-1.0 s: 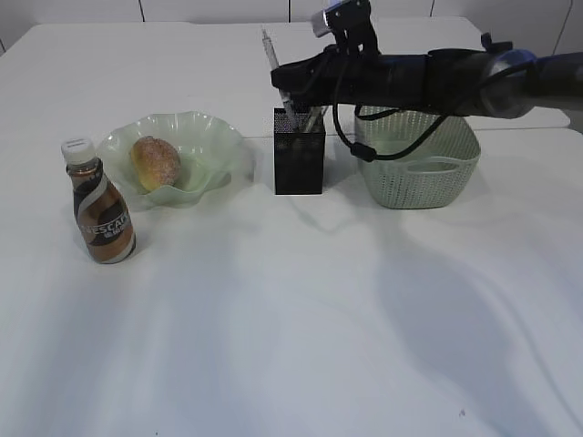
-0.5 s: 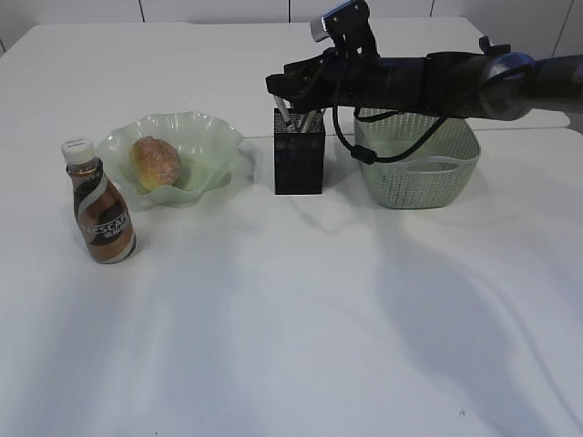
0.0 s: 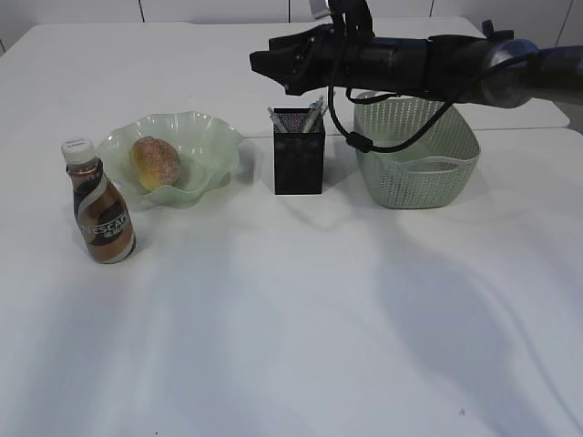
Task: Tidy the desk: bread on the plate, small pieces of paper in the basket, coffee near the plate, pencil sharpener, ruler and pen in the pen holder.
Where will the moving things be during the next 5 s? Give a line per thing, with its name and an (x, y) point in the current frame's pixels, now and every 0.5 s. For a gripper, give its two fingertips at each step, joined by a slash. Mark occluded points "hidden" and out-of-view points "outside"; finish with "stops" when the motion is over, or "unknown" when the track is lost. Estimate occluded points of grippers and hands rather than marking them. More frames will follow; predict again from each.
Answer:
robot's right gripper: (253, 60)/(269, 47) (235, 54)/(235, 54) (293, 150)/(293, 149) (374, 166)/(375, 165) (393, 128)/(394, 128) (437, 130)/(438, 130) (510, 147)/(512, 146) outside outside outside outside

